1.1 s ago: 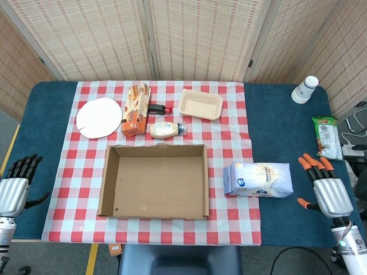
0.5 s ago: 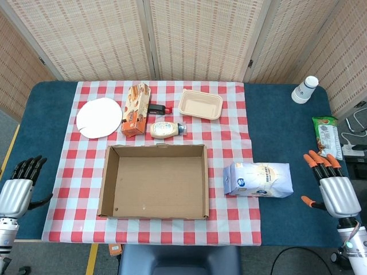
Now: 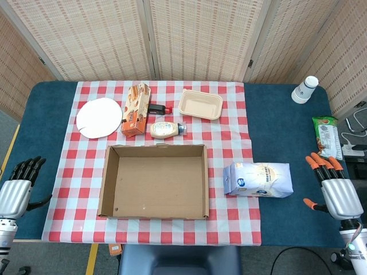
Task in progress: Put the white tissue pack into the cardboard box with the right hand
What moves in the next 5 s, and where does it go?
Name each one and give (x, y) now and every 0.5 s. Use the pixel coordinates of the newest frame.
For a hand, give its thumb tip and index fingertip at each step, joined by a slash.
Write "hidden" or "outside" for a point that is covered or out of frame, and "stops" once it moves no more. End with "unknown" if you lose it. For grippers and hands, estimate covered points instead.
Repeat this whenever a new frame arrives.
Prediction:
white tissue pack: (258, 180) (258, 180) (258, 180) (258, 180) (258, 180) (258, 180) (258, 180) (265, 175) (251, 161) (203, 161) (164, 171)
right hand: (304, 199)/(307, 158) (300, 196)/(298, 152) (282, 190)/(275, 149) (272, 192)/(263, 153) (264, 193)/(254, 156) (260, 192)/(251, 157) (259, 191)/(253, 162) (267, 187)/(260, 156) (255, 176)/(246, 142) (211, 176)/(195, 143) (171, 185)/(153, 154)

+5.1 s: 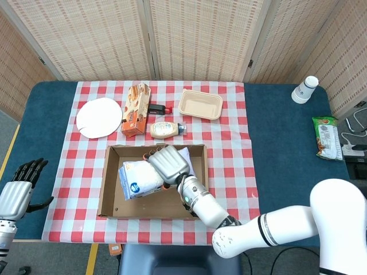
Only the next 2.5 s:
white tissue pack: (156, 174) (159, 180) (155, 184) stops
right hand: (162, 187)/(144, 158) (164, 192)/(148, 161) (171, 185)/(150, 147) (240, 174)/(226, 131) (302, 185)/(300, 143) (310, 192)/(311, 153)

